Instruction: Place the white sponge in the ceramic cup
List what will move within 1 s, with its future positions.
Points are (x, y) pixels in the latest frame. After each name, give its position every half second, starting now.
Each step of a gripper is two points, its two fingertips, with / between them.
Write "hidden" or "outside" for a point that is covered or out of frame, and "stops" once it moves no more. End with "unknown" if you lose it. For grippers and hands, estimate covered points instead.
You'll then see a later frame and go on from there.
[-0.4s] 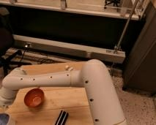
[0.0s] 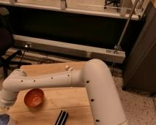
robot's right gripper: (0, 110)/(2, 122) outside (0, 106)/outside

